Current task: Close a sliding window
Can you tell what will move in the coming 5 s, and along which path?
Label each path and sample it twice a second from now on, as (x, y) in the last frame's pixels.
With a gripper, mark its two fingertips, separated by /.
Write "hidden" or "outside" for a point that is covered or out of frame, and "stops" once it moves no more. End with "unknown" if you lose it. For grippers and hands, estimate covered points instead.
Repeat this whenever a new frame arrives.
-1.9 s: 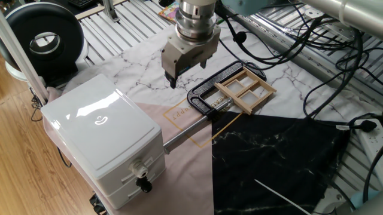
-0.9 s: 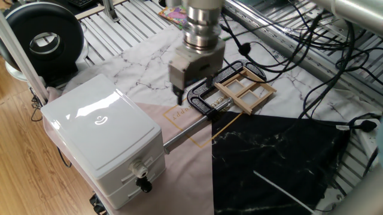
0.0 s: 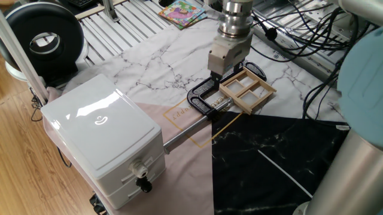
gripper: (222, 83)/(231, 76) (224, 84)/(228, 81) (237, 93)/(239, 81) (234, 97)/(234, 87) (227, 95)/(225, 84) (230, 95)/(226, 79) (237, 95)/(233, 80) (242, 97)/(238, 84) stops

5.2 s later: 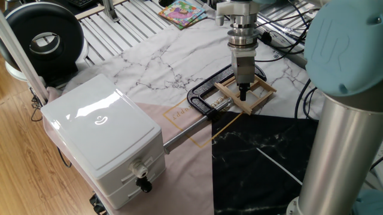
gripper: (242, 97)/(239, 85) (244, 97)/(241, 84) (247, 95)/(244, 82) (246, 95)/(244, 81) (238, 95)/(236, 82) (243, 94)/(241, 81) (246, 94)/(245, 80) (244, 95)/(244, 80) (235, 97)/(236, 84) (237, 97)/(238, 84) (241, 96)/(243, 82)

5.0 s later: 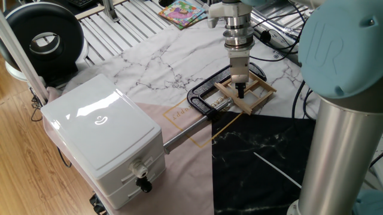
gripper: (241, 95)/(243, 82) (243, 96)/(245, 82) (244, 95)/(247, 82) (243, 94)/(247, 83) (245, 94)/(250, 78) (243, 91)/(248, 73) (228, 98)/(235, 83) (221, 100)/(229, 87) (223, 100)/(232, 87) (222, 100)/(232, 88) (218, 101)/(231, 90)

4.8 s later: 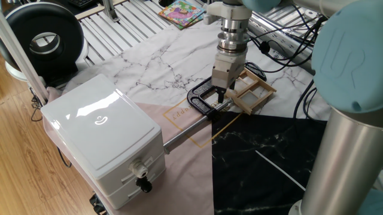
gripper: (221, 100)/(232, 89) (218, 100)/(231, 90) (219, 100)/(233, 89) (222, 99)/(237, 87) (225, 98)/(240, 86) (217, 98)/(236, 84) (213, 95)/(230, 85) (218, 94)/(236, 84) stops

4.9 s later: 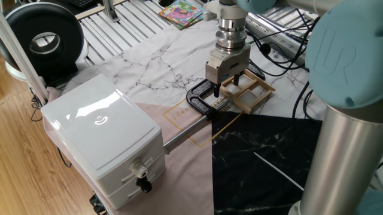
gripper: (218, 94)/(236, 85) (218, 95)/(237, 85) (219, 94)/(237, 84) (221, 94)/(239, 83) (216, 94)/(235, 83) (216, 89)/(229, 80) (230, 88)/(235, 85) (236, 90)/(242, 85) (234, 90)/(241, 85) (233, 87)/(238, 83) (231, 88)/(239, 81)

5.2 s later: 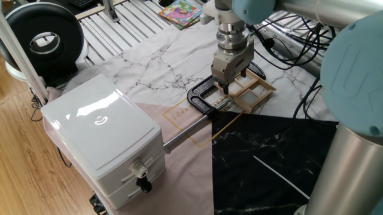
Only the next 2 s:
gripper: (232, 87)/(241, 79) (235, 83)/(244, 75) (220, 75)/(227, 67) (215, 69)/(221, 59) (215, 73)/(223, 64)

